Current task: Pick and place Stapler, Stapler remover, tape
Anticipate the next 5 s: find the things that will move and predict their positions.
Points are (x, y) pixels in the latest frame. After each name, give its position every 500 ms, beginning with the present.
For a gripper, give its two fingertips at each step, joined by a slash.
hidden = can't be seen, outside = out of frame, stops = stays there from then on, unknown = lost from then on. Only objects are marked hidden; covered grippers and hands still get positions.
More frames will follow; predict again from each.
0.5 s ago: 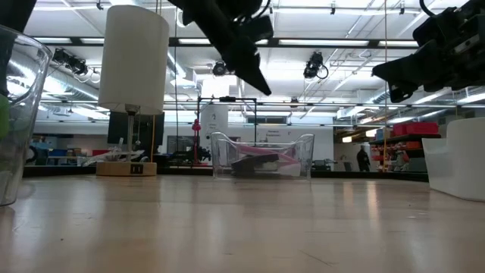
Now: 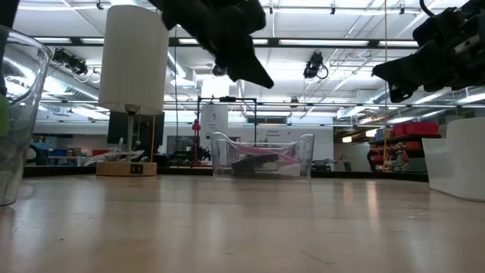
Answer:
robot's left gripper: (273, 83)/(273, 83) (214, 87)/(214, 87) (171, 97)/(171, 97) (139, 108)/(139, 108) (134, 90)/(134, 90) (127, 84)/(126, 84) (124, 64)/(124, 64) (122, 62)/(122, 61) stops
robot's right gripper: (373, 71)/(372, 72) (373, 71)/(372, 73) (373, 72)/(372, 74) (373, 71)/(372, 72) (373, 71)/(372, 72) (373, 71)/(372, 72) (373, 71)/(372, 72) (373, 71)/(372, 72) (373, 71)/(372, 72) (374, 67)/(373, 69) (382, 47)/(380, 48)

